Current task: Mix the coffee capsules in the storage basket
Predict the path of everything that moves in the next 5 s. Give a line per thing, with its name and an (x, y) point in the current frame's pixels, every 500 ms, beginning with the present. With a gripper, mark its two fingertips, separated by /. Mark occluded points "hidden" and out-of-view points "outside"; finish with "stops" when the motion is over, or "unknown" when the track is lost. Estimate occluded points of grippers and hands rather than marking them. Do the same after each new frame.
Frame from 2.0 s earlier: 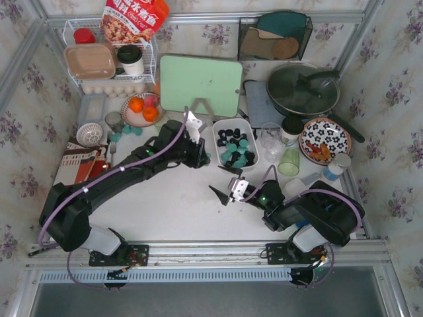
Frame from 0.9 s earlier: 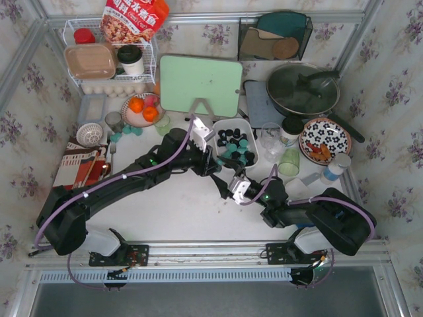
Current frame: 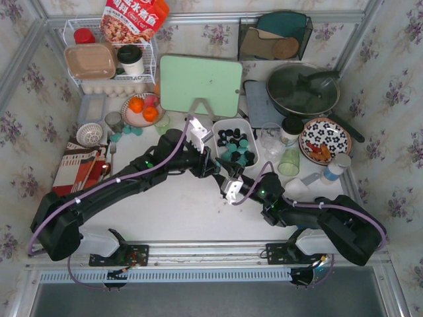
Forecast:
teal coffee capsule: (217, 166) (221, 154) hidden hidden (231, 148) stops
teal coffee capsule: (116, 137) (116, 137) hidden hidden (117, 138) (119, 139) hidden (117, 138) (120, 139) (121, 145) (128, 149)
robot's left gripper: (216, 164)/(220, 168) (188, 150)/(205, 158) (135, 147)/(155, 145) (110, 141)/(128, 136) (108, 134)/(125, 133) (121, 141)/(135, 140) (114, 145)/(130, 145) (111, 138)/(127, 137) (118, 136)/(123, 136) (118, 146)/(124, 144) (126, 149)/(131, 147)
robot's right gripper: (211, 168)/(215, 160) (214, 159)/(221, 149) (226, 143)/(238, 137) (224, 152)/(239, 143) (222, 152)/(237, 141) (221, 152)/(236, 141) (221, 152)/(235, 141) (219, 154)/(233, 143) (218, 155)/(231, 143) stops

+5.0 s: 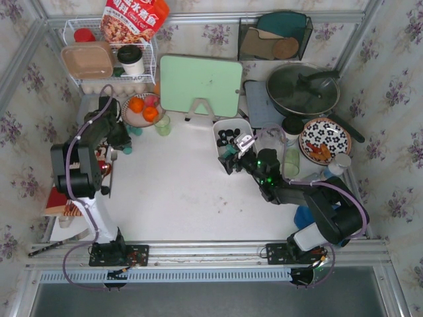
teal coffee capsule: (127, 149) (181, 157) (209, 159) (214, 164) (217, 167) (219, 164) (220, 160) (232, 145) (224, 155) (224, 155) hidden
robot's left gripper: (126, 149)/(130, 148) (179, 154)/(183, 154) (211, 157)/(214, 159) (214, 162)/(217, 164) (218, 165)/(221, 168) (218, 166)/(222, 169) (210, 159)/(219, 166) (159, 149)/(178, 151) (135, 142)/(153, 138) (130, 132)/(143, 126) (136, 133)/(147, 128)
robot's right gripper: (218, 158)/(231, 145) (208, 175)/(216, 157) (209, 180)/(218, 162) (210, 177)/(219, 159) (209, 177)/(218, 159) (212, 173)/(219, 160) (213, 166)/(220, 156) (226, 145)/(236, 139) (226, 151)/(241, 146) (222, 155)/(237, 147) (221, 155)/(236, 147)

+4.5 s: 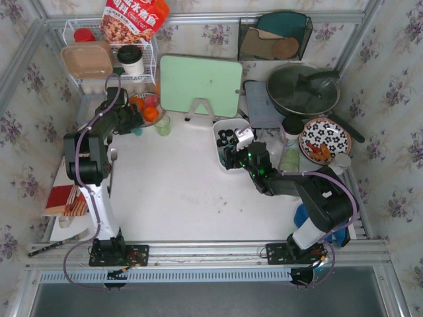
teal coffee capsule: (137, 131) (139, 136) (142, 140) (144, 144) (147, 146) (149, 148) (170, 153) (204, 159) (209, 160) (212, 161) (215, 162)
patterned bowl of fruit: (143, 110) (146, 114) (150, 118) stops
small green glass: (162, 125) (166, 128) (171, 131) (174, 133) (174, 133) (174, 133) hidden hidden hidden hidden hidden
robot's left gripper: (130, 131)/(143, 126) (137, 133)/(148, 128) (139, 142)/(152, 136) (137, 141)/(149, 138) (141, 146)/(152, 146) (146, 145)/(152, 145) (156, 151)/(162, 151) (200, 159)/(205, 161) (209, 161)/(215, 163) (210, 162)/(216, 164) (205, 157)/(217, 160)
robot's right gripper: (222, 154)/(237, 147) (221, 155)/(236, 147) (220, 156)/(235, 147) (218, 158)/(232, 149) (218, 158)/(231, 149) (217, 158)/(231, 148) (218, 161)/(232, 150) (207, 178)/(218, 159) (206, 171)/(218, 153) (209, 168)/(215, 158) (211, 167)/(217, 157)

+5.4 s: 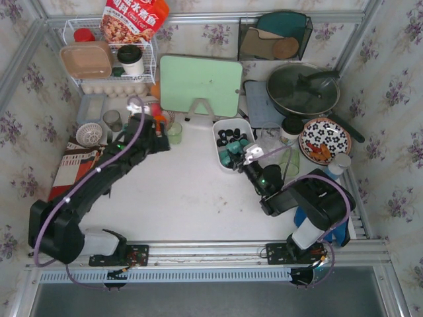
robot's left gripper: (146, 145)/(167, 142) (118, 145)/(133, 138) (120, 138)/(135, 133) (116, 136)/(132, 129) (122, 146)/(137, 140) (120, 136)/(135, 130) (118, 136)/(130, 130) (124, 135)/(128, 134) (120, 135)/(131, 131) (111, 124)/(125, 122) (113, 125)/(126, 123)
robot's right gripper: (227, 150)/(237, 144) (226, 150)/(245, 141) (224, 153)/(242, 142) (221, 155)/(238, 143) (220, 155)/(238, 143) (221, 155)/(238, 143) (219, 157)/(236, 144) (218, 158)/(235, 144) (217, 159)/(233, 145) stops

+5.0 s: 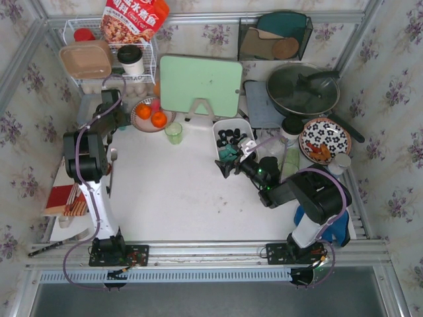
teal coffee capsule: (122, 127) (121, 128) (123, 131) (155, 139) (180, 146) (199, 152) (215, 157) (218, 159) (221, 160) (237, 151) (238, 153)
robot's left gripper: (113, 124)/(126, 122) (119, 128)/(125, 127) (119, 130)/(126, 129) (146, 139)/(153, 139) (192, 148)/(198, 150) (209, 153)/(215, 156) (211, 157)/(217, 160) (211, 159)/(217, 161) (196, 149)/(211, 154) (175, 149)/(192, 154) (170, 150)/(188, 155)
robot's right gripper: (215, 160)/(231, 146) (214, 161)/(229, 146) (214, 161)/(229, 146) (219, 152)/(236, 139) (214, 172)/(226, 156) (207, 169)/(220, 150) (207, 167)/(218, 151) (209, 165)/(215, 155) (216, 164)/(223, 155) (232, 151)/(242, 147) (229, 146)/(248, 140)

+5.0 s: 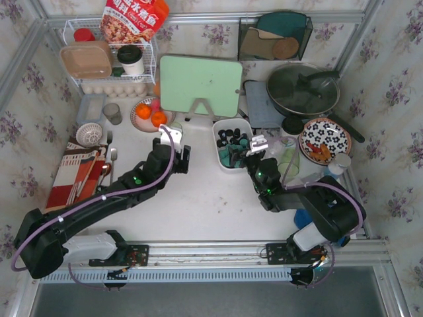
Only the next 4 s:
robot's left gripper: (170, 150)/(187, 155) (153, 153)/(171, 157) (130, 154)/(149, 156) (106, 169)/(125, 166) (112, 167)/(130, 164) (120, 157)/(141, 157) stops
robot's right gripper: (229, 146)/(248, 140) (268, 136)/(292, 139) (280, 152)/(302, 155) (272, 150)/(295, 150) (275, 146)/(297, 148) stops

